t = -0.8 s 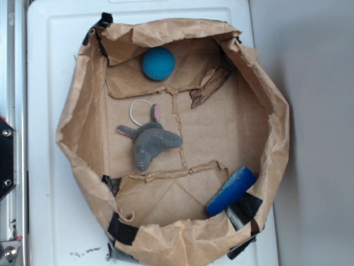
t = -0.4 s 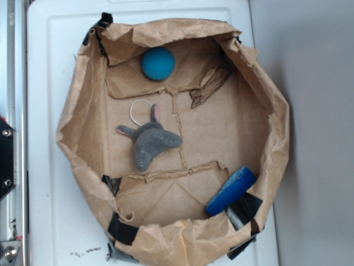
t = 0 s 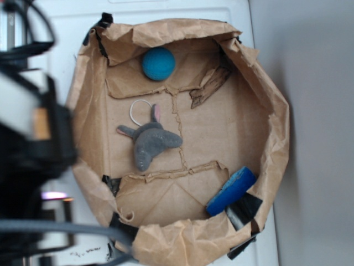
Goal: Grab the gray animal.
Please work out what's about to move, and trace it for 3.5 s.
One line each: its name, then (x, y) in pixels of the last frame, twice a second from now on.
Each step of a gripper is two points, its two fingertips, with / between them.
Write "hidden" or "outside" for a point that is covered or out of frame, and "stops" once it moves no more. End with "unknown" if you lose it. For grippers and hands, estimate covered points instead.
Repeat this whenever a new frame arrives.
black robot gripper: (39, 91)/(51, 213) (107, 106)/(110, 217) (148, 115)/(145, 219) (157, 113)/(152, 216) (176, 106)/(169, 200) (163, 99)/(157, 190) (155, 102)/(150, 184) (157, 118)/(148, 183)

